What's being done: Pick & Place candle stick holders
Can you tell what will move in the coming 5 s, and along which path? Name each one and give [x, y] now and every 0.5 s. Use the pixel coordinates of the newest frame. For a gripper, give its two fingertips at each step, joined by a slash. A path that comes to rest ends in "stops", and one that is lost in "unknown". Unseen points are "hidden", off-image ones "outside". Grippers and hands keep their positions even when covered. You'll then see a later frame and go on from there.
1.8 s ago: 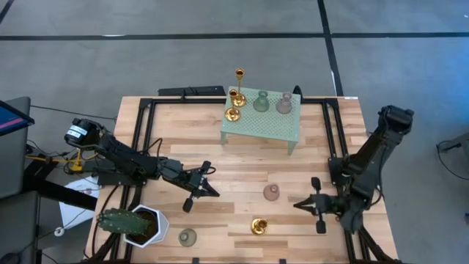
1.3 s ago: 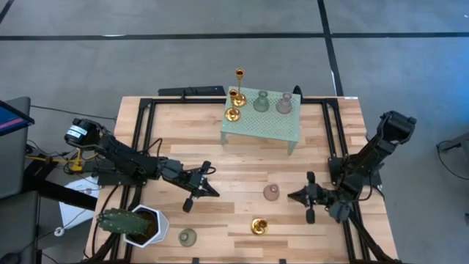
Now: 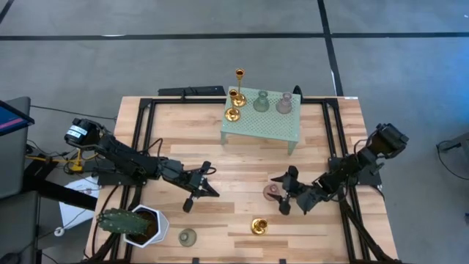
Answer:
pink glass candle holder: [272, 192] [272, 192] [275, 189] [279, 171] [283, 146] [286, 126] [285, 124] [284, 122] [281, 126] [279, 129] [277, 131]
robot's right gripper: [267, 194]/[271, 181] [268, 192]/[269, 186] [269, 190]/[270, 185] [273, 168]/[275, 162] [278, 134]/[282, 129] [283, 119]/[287, 115] [279, 117]/[284, 113] [278, 120]/[287, 112] [282, 137]/[286, 127] [286, 159]/[287, 148] [269, 163]/[270, 162]

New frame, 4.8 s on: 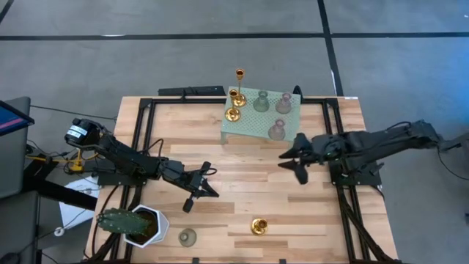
robot's left gripper: [219, 197]/[219, 197] [219, 197]/[219, 197] [219, 197]/[219, 197] [219, 197]/[219, 197] [219, 197]/[219, 197] [219, 197]/[219, 197] [218, 197]/[218, 197] [203, 181]/[203, 181] [198, 180]/[198, 180] stops
robot's right gripper: [279, 165]/[279, 158] [267, 146]/[267, 146] [271, 134]/[271, 134] [274, 126]/[274, 126] [277, 155]/[277, 155] [290, 180]/[290, 180] [283, 186]/[283, 186] [289, 184]/[289, 184] [292, 180]/[292, 180] [290, 172]/[290, 172] [289, 169]/[289, 169]

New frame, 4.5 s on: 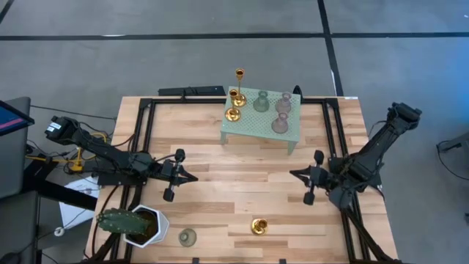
short gold candlestick: [260, 226] [260, 226] [260, 226] [260, 226] [260, 226] [260, 226] [255, 212] [251, 198] [246, 182] [243, 156] [240, 130]
robot's right gripper: [290, 172]/[290, 172] [289, 169]/[289, 169] [289, 172]/[289, 172] [276, 204]/[276, 204] [267, 219]/[267, 217] [258, 236]/[257, 225] [254, 229]/[254, 227] [249, 212]/[249, 212] [238, 179]/[238, 179] [229, 148]/[229, 148] [233, 124]/[233, 124]

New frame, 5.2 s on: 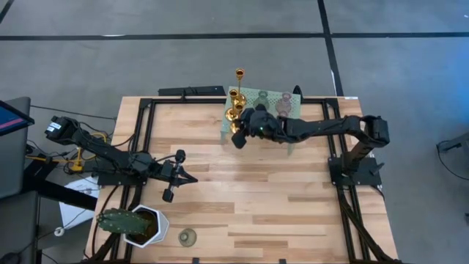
robot's left gripper: [198, 181]/[198, 182] [198, 181]/[198, 182] [198, 181]/[198, 182] [198, 181]/[198, 182] [198, 181]/[198, 182] [198, 182]/[198, 182] [198, 182]/[198, 182] [196, 189]/[196, 189] [192, 197]/[192, 197] [191, 197]/[191, 198] [194, 194]/[194, 194]
robot's right gripper: [234, 121]/[234, 121] [238, 118]/[238, 118] [237, 120]/[239, 117] [236, 124]/[239, 119] [237, 126]/[244, 117] [245, 140]/[251, 130] [250, 181]/[250, 178] [249, 194]/[249, 193] [236, 192]/[236, 192] [232, 193]/[232, 193] [232, 193]/[232, 193]

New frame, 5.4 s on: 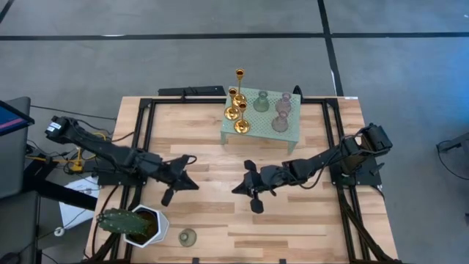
green glass candle holder: [187, 238] [187, 238] [187, 238] [187, 238] [187, 238] [189, 239] [192, 243] [193, 244] [193, 242] [193, 241] [204, 234]
robot's left gripper: [199, 189]/[199, 189] [204, 193]/[204, 193] [191, 213]/[191, 213] [184, 227]/[184, 227] [182, 227]/[183, 229] [180, 221]/[181, 229] [184, 227]/[185, 234] [188, 235]/[188, 241] [187, 237]/[188, 243] [189, 236]/[190, 242] [199, 227]/[200, 229]

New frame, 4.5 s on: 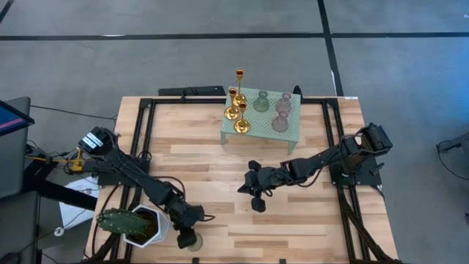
green glass candle holder: [193, 241] [204, 234] [210, 227] [213, 208] [221, 189] [236, 167] [250, 144] [246, 143] [234, 172] [233, 179] [233, 186]
robot's left gripper: [189, 236]/[190, 242] [199, 227]/[200, 229] [206, 217]/[206, 218] [205, 199]/[205, 200] [214, 183]/[214, 185] [230, 159]/[230, 161] [245, 140]/[245, 141] [240, 132]/[240, 133] [232, 177]/[232, 179] [233, 183]/[233, 184] [228, 181]/[227, 182]
robot's right gripper: [238, 191]/[238, 191] [239, 193]/[239, 193] [248, 201]/[248, 201] [250, 204]/[250, 204] [255, 211]/[255, 211] [258, 213]/[258, 213] [260, 214]/[260, 214] [260, 214]/[260, 214] [259, 213]/[259, 213] [253, 190]/[253, 190] [242, 196]/[242, 195]

